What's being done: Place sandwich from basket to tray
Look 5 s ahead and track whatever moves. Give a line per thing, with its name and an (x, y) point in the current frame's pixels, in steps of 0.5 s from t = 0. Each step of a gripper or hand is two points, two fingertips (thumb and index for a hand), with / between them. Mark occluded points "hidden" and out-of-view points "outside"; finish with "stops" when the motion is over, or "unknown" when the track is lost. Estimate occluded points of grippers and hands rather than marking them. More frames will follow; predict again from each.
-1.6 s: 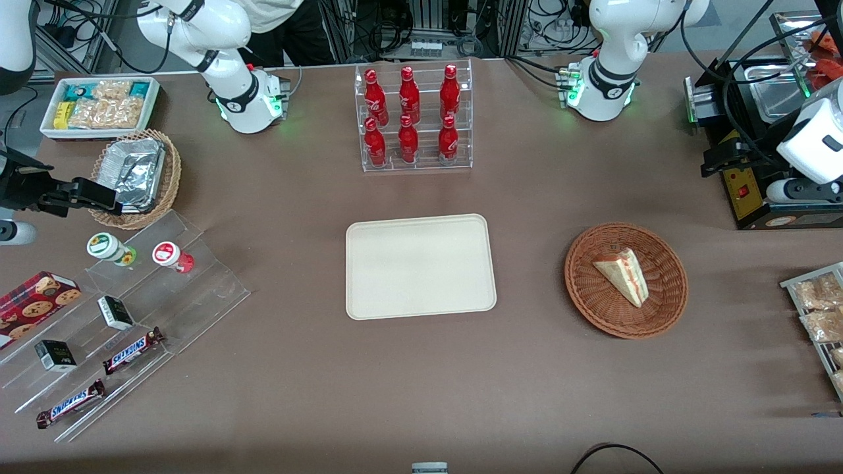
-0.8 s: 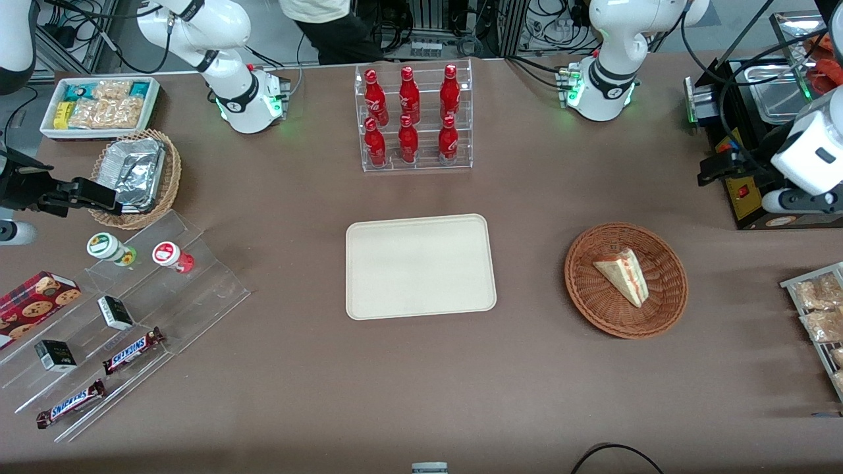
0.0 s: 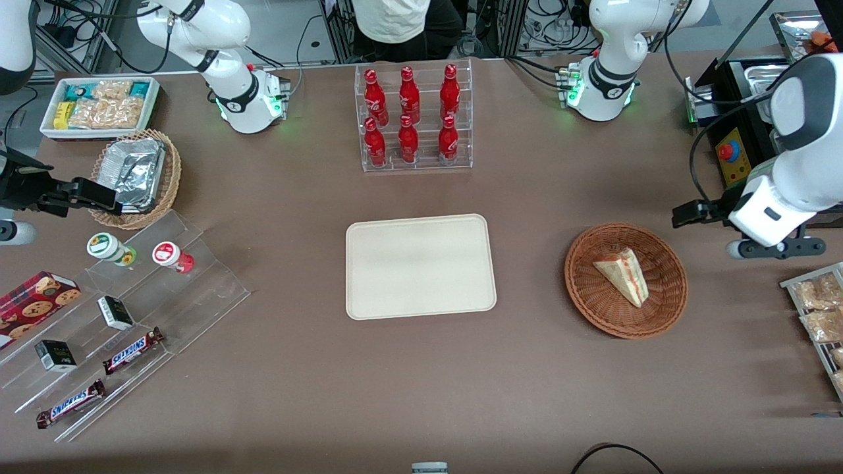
triangular sandwich: (623, 275) (623, 275) (623, 275) (623, 275) (623, 275) (623, 275) (623, 275) (623, 275) (618, 272) (613, 268) (552, 267)
gripper: (677, 223)/(723, 220) (656, 242)/(697, 236) (635, 255)/(670, 240) (622, 263)/(653, 243) (617, 262)/(647, 243) (616, 266)/(645, 247) (612, 273)/(639, 254) (615, 268)/(627, 259) (625, 258)/(633, 254) (615, 252)/(621, 250) (552, 248)/(559, 247)

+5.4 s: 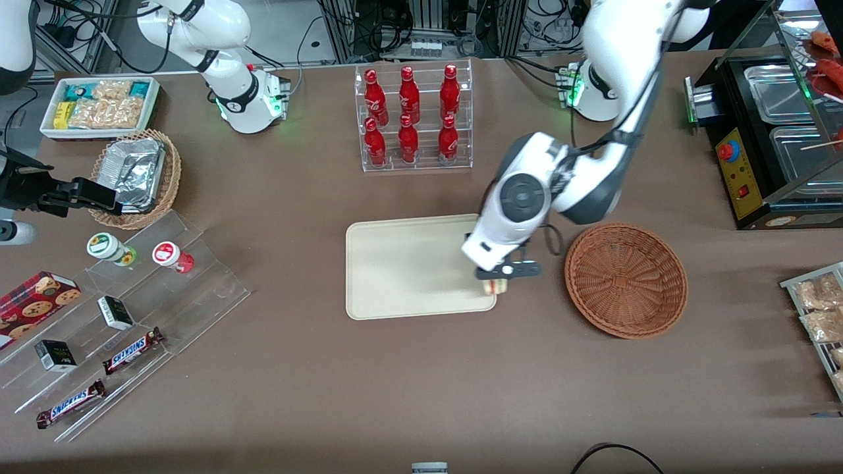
triangular sandwich: (494, 267) (452, 267) (429, 268) (421, 266) stops
human hand on the left: outside outside outside outside outside outside outside outside (392, 4)/(400, 8) (320, 6)/(332, 9) (324, 3)/(336, 7)
gripper: (488, 247)/(494, 247) (439, 247)/(445, 247) (426, 254)/(431, 254) (417, 251)/(423, 250) (418, 251)/(423, 251) (411, 252)/(428, 251) (405, 252)/(442, 249) (430, 249)/(473, 244) (526, 259)/(572, 258) (601, 244)/(648, 247) (640, 218)/(688, 222)

